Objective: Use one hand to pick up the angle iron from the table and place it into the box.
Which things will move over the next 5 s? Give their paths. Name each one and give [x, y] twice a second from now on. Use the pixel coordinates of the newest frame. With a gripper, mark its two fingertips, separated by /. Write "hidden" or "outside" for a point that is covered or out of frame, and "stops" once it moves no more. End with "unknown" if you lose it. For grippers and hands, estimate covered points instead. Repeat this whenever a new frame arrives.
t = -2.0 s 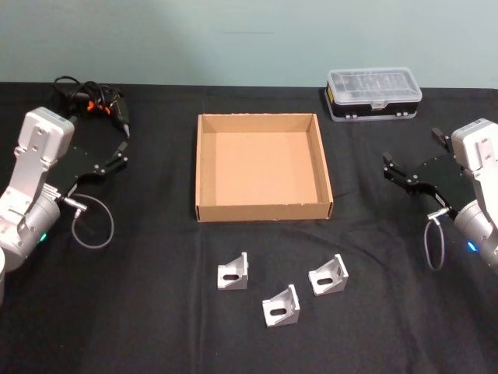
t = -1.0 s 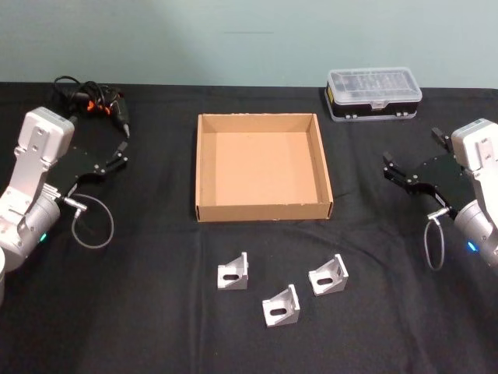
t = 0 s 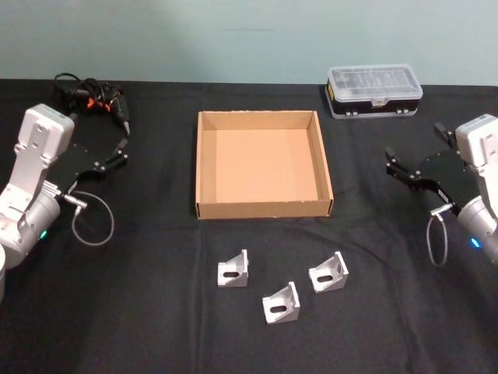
silver angle bracket: [329, 276] [329, 276] [329, 276] [329, 276] [329, 276] [329, 276] [329, 276] [329, 276] [329, 275] [328, 270] [321, 236]
robot's right gripper: [390, 154]/[436, 129] [396, 144]/[440, 112] [393, 164]/[425, 121] [378, 228]/[391, 179] [368, 265]/[369, 214] [357, 288]/[353, 237] [346, 294]/[341, 244] [336, 297]/[331, 247] [332, 293]/[328, 249] [331, 281]/[329, 257] [323, 254]/[322, 230]

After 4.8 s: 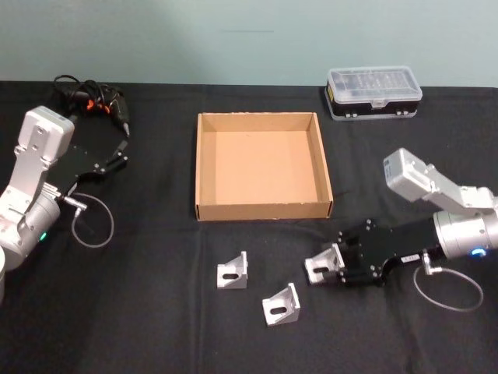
silver angle bracket: [325, 266] [314, 191] [298, 140] [285, 131] [284, 132] [285, 135] stops
robot's right gripper: [327, 274]/[326, 250] [315, 197]/[318, 173] [293, 146]/[303, 126] [280, 141]/[291, 123] [279, 143]/[293, 123] [276, 148]/[300, 115] [288, 123]/[318, 91] [312, 144]/[339, 105] [321, 224]/[335, 177] [308, 303]/[310, 249] [306, 321]/[304, 266]

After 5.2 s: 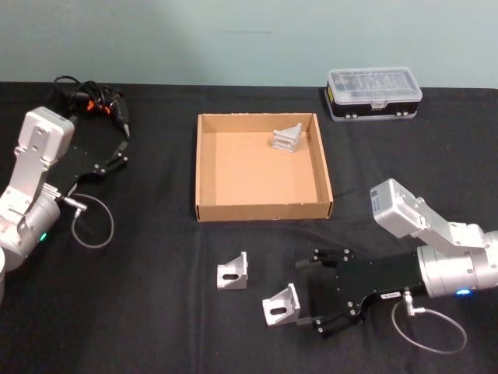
silver angle bracket: [282, 307] [282, 307] [282, 307] [283, 303] [284, 284] [285, 226] [292, 194] [300, 163] [302, 174] [303, 182] [303, 182]
robot's right gripper: [302, 323]/[300, 268] [290, 327]/[288, 272] [287, 335]/[284, 281] [286, 319]/[285, 287] [289, 303]/[288, 278] [288, 226]/[292, 202] [295, 161]/[306, 142] [298, 170]/[309, 152] [299, 179]/[313, 156] [293, 183]/[316, 146] [296, 153]/[323, 116]

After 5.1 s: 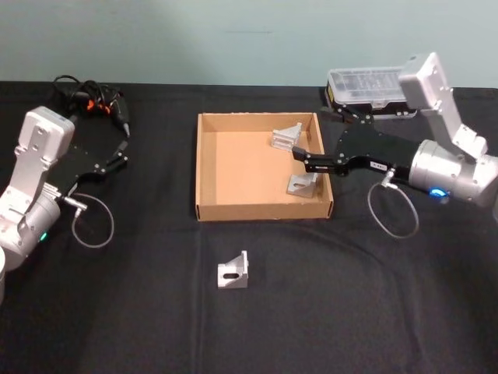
silver angle bracket: [233, 273] [233, 273] [233, 273] [233, 273] [233, 273] [233, 273] [233, 273] [233, 273] [234, 258] [242, 177] [254, 133]
robot's right gripper: [296, 152]/[322, 113] [293, 192]/[310, 144] [280, 264]/[291, 213] [266, 292]/[275, 241] [245, 287]/[254, 238] [235, 291]/[243, 242] [232, 294]/[240, 245] [234, 282]/[240, 252] [234, 277]/[238, 254] [237, 190]/[246, 169] [256, 132]/[269, 115]

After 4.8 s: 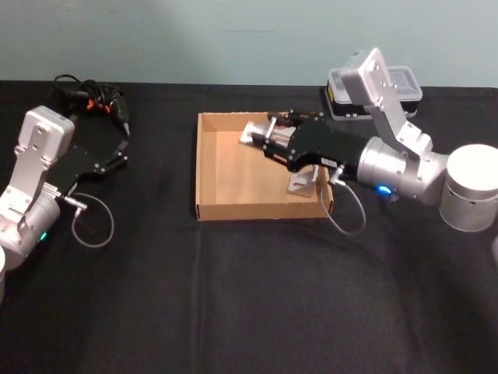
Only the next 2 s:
silver angle bracket: [258, 133] [248, 133] [246, 144] [249, 156] [251, 165]
robot's right gripper: [256, 137]/[269, 119] [246, 138]/[259, 122] [241, 149]/[254, 133] [237, 163]/[261, 132] [260, 135]/[294, 103]

